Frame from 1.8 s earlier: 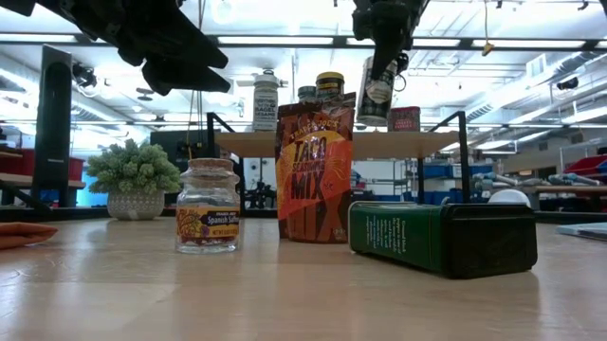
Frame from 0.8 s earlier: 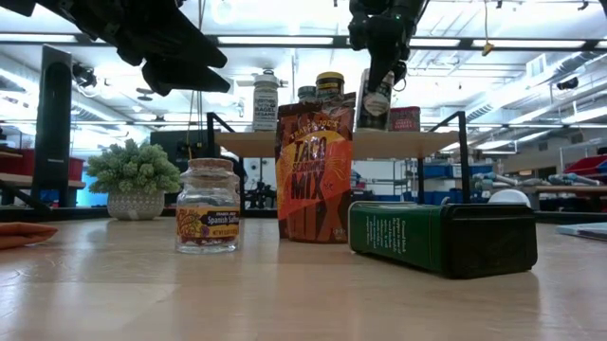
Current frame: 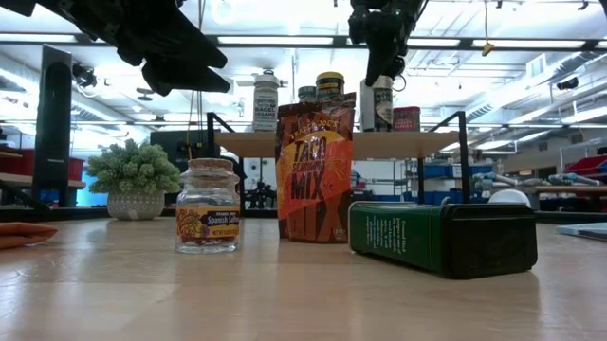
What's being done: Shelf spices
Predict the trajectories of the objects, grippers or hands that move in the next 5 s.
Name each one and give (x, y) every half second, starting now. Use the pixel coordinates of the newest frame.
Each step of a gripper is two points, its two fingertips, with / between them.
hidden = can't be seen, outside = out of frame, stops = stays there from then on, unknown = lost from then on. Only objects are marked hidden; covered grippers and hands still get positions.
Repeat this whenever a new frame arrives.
robot's left gripper: (229, 87)/(226, 62) (229, 87)/(226, 62) (229, 87)/(226, 62) (236, 73)/(234, 43) (237, 72)/(235, 41) (248, 33)/(248, 24) outside (407, 96)/(407, 96) (391, 181)/(391, 181) (425, 257)/(425, 257) (458, 245)/(458, 245)
robot's right gripper: (368, 85)/(373, 96) (381, 45)/(386, 61) (420, 5)/(418, 35) (445, 56)/(422, 104) (440, 116)/(413, 150) (446, 104)/(419, 135) (468, 123)/(466, 124) (518, 164)/(518, 165) (534, 234)/(534, 234) (531, 229)/(531, 229) (506, 235)/(506, 235)

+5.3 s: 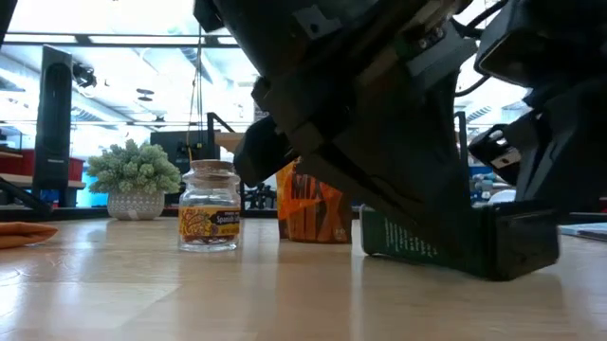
green black pepper tin: (459, 239) (505, 218) (539, 174) (525, 187) (518, 187) stops
robot's left gripper: (473, 239)/(473, 239) (508, 211)/(508, 211) (531, 128)/(531, 128) (503, 134)/(503, 134) (453, 153)/(453, 153) (427, 141)/(427, 141) (400, 134)/(400, 134) (384, 111)/(384, 111) outside outside outside
robot's right gripper: (518, 226)/(518, 226) (562, 192)/(562, 192) (527, 85)/(527, 85) (535, 155)/(535, 155) (566, 130)/(566, 130) (583, 39)/(583, 39) outside (538, 3)/(461, 30) (581, 49)/(466, 77) (529, 55)/(437, 86) (553, 118)/(459, 132)

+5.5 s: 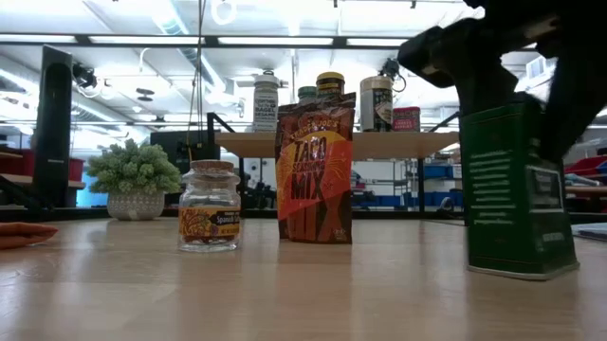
green black pepper tin: (517, 187) (506, 87) (440, 30) (426, 78) (417, 106) hidden (411, 114) stops
robot's left gripper: outside outside (375, 118)/(375, 118) (418, 135)/(418, 135) (444, 137)/(444, 137) (452, 137)/(452, 137) (561, 55)/(561, 55) (511, 64)/(511, 64) (318, 22)/(318, 22) (254, 42)/(254, 42) (248, 30)/(248, 30)
robot's right gripper: (545, 164)/(477, 165) (520, 77)/(485, 84) (447, 23)/(438, 32) (424, 93)/(421, 96) (413, 104)/(411, 109) (429, 78)/(427, 86) (487, 16)/(481, 37) (562, 34)/(539, 70) (518, 57)/(487, 89) (442, 113)/(427, 135) (406, 65)/(398, 107)

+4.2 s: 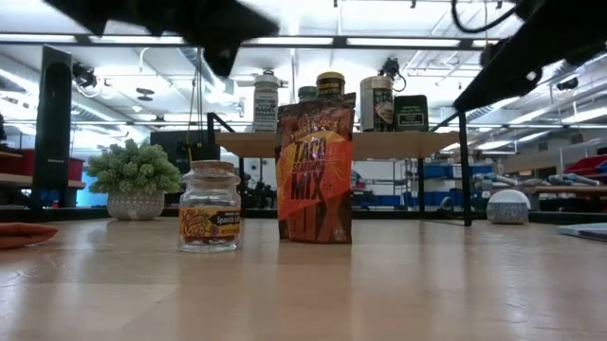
orange taco seasoning pouch: (315, 170) (315, 170) (315, 170) (315, 170) (325, 130) (330, 56) (329, 55) (339, 98) (347, 114) stops
robot's left gripper: (279, 23)/(279, 23) (246, 29)/(246, 29) (249, 30)/(249, 30) (250, 26)/(250, 26) (249, 28)/(249, 28) (251, 31)/(251, 31) (270, 69)/(270, 69) (272, 73)/(272, 73) stops
robot's right gripper: (481, 84)/(455, 109) (447, 113)/(430, 139) (379, 65)/(379, 104) (323, 104)/(334, 123) (320, 125)/(323, 129) outside (329, 31)/(329, 31) (341, 76)/(341, 76) (343, 92)/(343, 92) (341, 91)/(342, 92) (339, 77)/(340, 78)

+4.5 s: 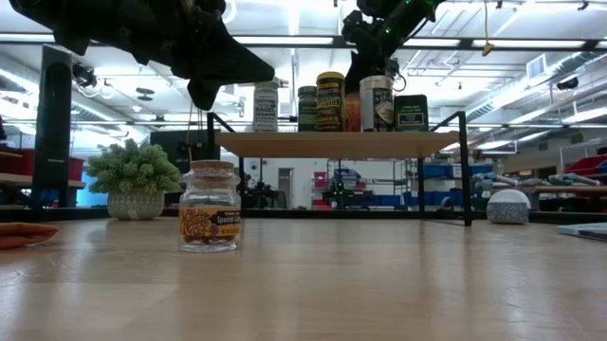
glass saffron jar with cork: (209, 207) (209, 207) (209, 207) (209, 207) (209, 207) (209, 207) (209, 207) (209, 207) (209, 207) (212, 208) (223, 208)
robot's left gripper: (274, 72)/(274, 72) (274, 73)/(274, 72) (275, 70)/(275, 70) (276, 66)/(276, 66) (264, 59)/(264, 59) (261, 56)/(261, 56) (264, 74)/(263, 47) (256, 92)/(256, 68) (250, 98)/(245, 77) (233, 145)/(228, 123) (224, 197)/(221, 184)
robot's right gripper: (341, 91)/(342, 92) (339, 77)/(340, 78) (325, 44)/(326, 46) (332, 44)/(331, 46) (365, 111)/(365, 111) (386, 136)/(385, 136) (378, 125)/(378, 126) (378, 126)/(378, 127) (384, 136)/(384, 136) stops

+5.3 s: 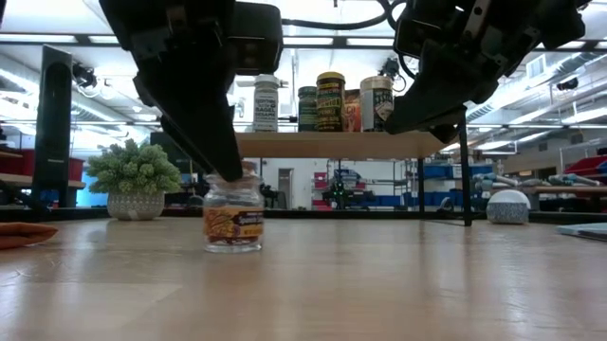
glass saffron jar with cork: (233, 207) (251, 189) (268, 170) (292, 108) (305, 78) (306, 95) (307, 103) (307, 102) (305, 102) (303, 106) (299, 116)
robot's left gripper: (237, 196)/(238, 186) (257, 186)/(259, 179) (267, 162)/(269, 156) (291, 93)/(292, 85) (304, 67)/(308, 57) (302, 89)/(307, 80) (304, 101)/(309, 94) (303, 97)/(308, 89) (302, 96)/(308, 88) (300, 97)/(305, 89) (298, 98)/(306, 88)

